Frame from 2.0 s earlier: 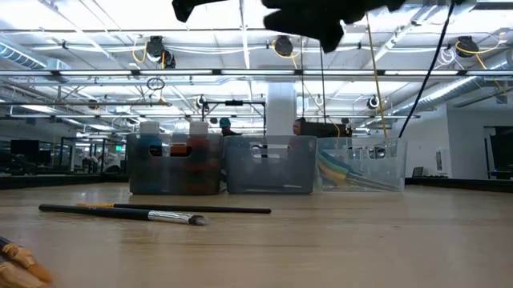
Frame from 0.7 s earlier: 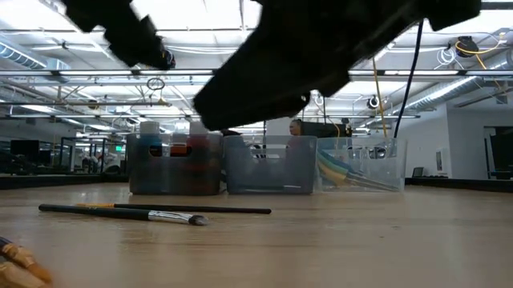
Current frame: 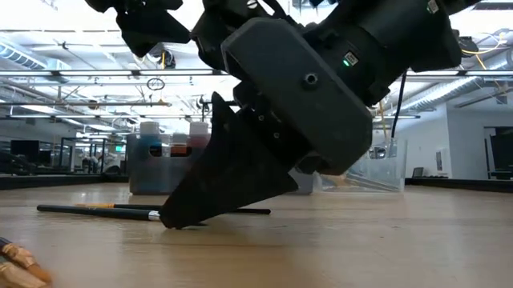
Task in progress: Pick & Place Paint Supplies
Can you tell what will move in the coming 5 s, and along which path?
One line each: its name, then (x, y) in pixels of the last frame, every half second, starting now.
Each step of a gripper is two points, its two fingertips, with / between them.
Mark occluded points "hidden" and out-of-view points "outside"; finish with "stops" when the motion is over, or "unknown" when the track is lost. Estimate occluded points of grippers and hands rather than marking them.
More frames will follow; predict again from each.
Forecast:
black paintbrush with silver ferrule: (123, 214) (100, 213) (207, 146) (371, 203) (461, 216) (503, 207) hidden (507, 213) stops
robot's left gripper: (189, 35)/(175, 0) (188, 35)/(175, 1) (190, 25)/outside (187, 11)/outside (188, 13)/outside stops
robot's right gripper: (180, 244)/(193, 230) (234, 278)/(234, 277) (205, 134)/(205, 134) (288, 104)/(288, 104) (339, 83)/(337, 88) (495, 65)/(475, 72) outside outside outside outside outside

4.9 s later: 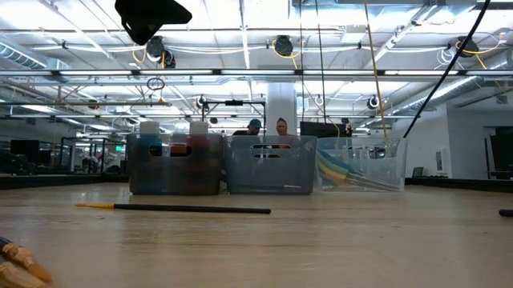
black paintbrush with silver ferrule: (507, 213) hidden hidden hidden hidden (270, 90) (275, 122) (270, 173) (269, 185) stops
robot's left gripper: (188, 15)/outside (189, 14)/outside (189, 14)/outside (189, 14)/outside (190, 14)/outside (193, 10)/outside (195, 5)/outside (195, 4)/outside (188, 4)/outside (133, 138)/(106, 132) (113, 216)/(81, 229)
robot's right gripper: outside outside outside outside (388, 150)/(388, 150) (277, 91)/(277, 91) (289, 126)/(289, 126) (286, 125)/(294, 128) outside outside outside

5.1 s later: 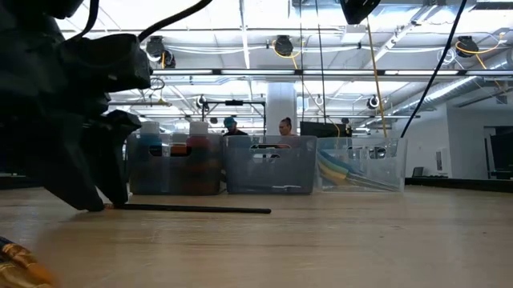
black paintbrush with gold ferrule: (173, 208) (180, 206) (180, 203) (192, 122) (204, 42) (206, 46) (207, 50) (210, 52) (213, 54) stops
robot's left gripper: (109, 220)/(76, 233) (85, 231)/(83, 232) (102, 216)/(101, 216) (117, 135)/(117, 135) (135, 66)/(135, 66) (136, 66)/(136, 66) (138, 66)/(138, 66) (152, 67)/(152, 67) stops
robot's right gripper: outside outside outside outside outside/(273, 3) outside/(261, 11) outside/(269, 21) outside/(267, 33) (272, 19)/(267, 37) (270, 23)/(268, 34) (266, 32)/(266, 33)

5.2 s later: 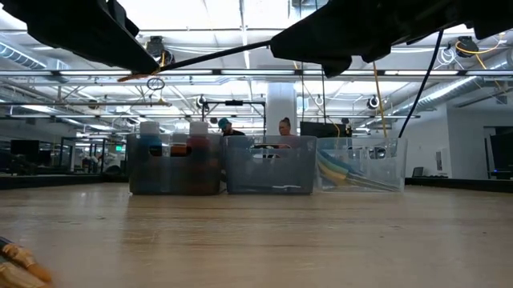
black paintbrush with gold ferrule: (212, 56) (228, 67) (282, 93) (277, 132) (271, 171) (269, 187) (269, 187) (269, 187) (269, 187) hidden hidden
black paintbrush with gold ferrule: (14, 275) (14, 275) (14, 275) (14, 275) (14, 275) (26, 268) (55, 250) (83, 231) (97, 225) stops
black paintbrush with gold ferrule: (18, 254) (18, 254) (18, 254) (18, 254) (18, 254) (29, 249) (57, 234) (85, 219) (97, 212) stops
robot's left gripper: (154, 66)/(153, 66) outside outside outside outside (7, 126)/outside outside (161, 219)/(150, 220) (152, 224)/(139, 224) (100, 127)/(77, 119) (60, 12)/outside
robot's right gripper: (265, 31)/(265, 31) (269, 48)/(269, 48) (301, 80)/(301, 80) (288, 105)/(293, 106) (256, 61)/(265, 76) outside/(275, 9) outside/(276, 7) outside/(276, 12) (245, 59)/(242, 85) (186, 153)/(191, 153) (189, 207)/(191, 200)

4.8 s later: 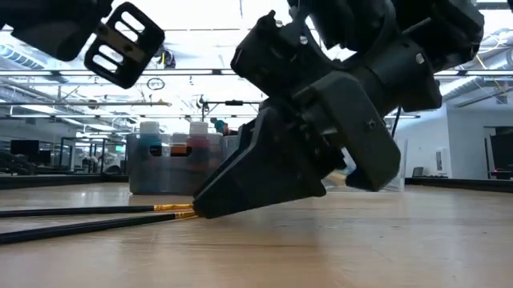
black paintbrush with gold ferrule: (98, 226) (98, 226) (103, 217) (126, 172) (176, 147) (224, 154) (271, 162) (271, 171) (270, 180) (270, 187) (270, 187)
black paintbrush with gold ferrule: (98, 210) (98, 210) (98, 210) (98, 210) (98, 210) (98, 210) (98, 210) (98, 210) (98, 210) (100, 211) (109, 211)
robot's left gripper: outside (56, 38)/(25, 21) (54, 47)/(23, 31) (52, 51)/(21, 35) (48, 49)/(17, 32) (48, 49)/(17, 32) (57, 52)/(28, 36) (56, 55)/(27, 39) (20, 202)/(5, 203) (42, 196)/(32, 197) (66, 230)/(58, 233)
robot's right gripper: (179, 193)/(184, 187) (206, 225)/(206, 221) (236, 250)/(236, 250) (219, 145)/(219, 145) (237, 107)/(237, 107) (299, 67)/(299, 67) (296, 110)/(297, 110) (251, 24)/(254, 45) (245, 41)/(242, 64) (238, 42)/(237, 64) (241, 55)/(240, 75)

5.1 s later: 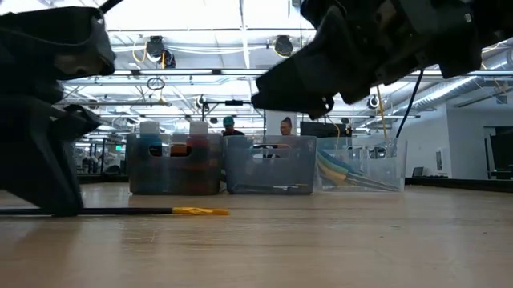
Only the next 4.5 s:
black paintbrush with gold ferrule: (111, 211) (161, 209) (197, 206) (202, 206) (203, 206) (204, 204) (225, 191) (250, 176) (271, 168) (270, 185)
robot's left gripper: (80, 225)/(73, 228) (148, 204)/(144, 206) (191, 217)/(190, 218) (194, 215)/(193, 216) (194, 216)/(192, 217) (195, 215)/(193, 216) outside outside outside outside
robot's right gripper: (245, 69)/(244, 87) (284, 131)/(277, 138) (288, 147)/(284, 150) (281, 147)/(280, 148) (291, 236)/(285, 228) (335, 265)/(334, 265) (285, 152)/(285, 152) (294, 101)/(294, 101) (285, 123)/(291, 125) (283, 33)/(284, 61)

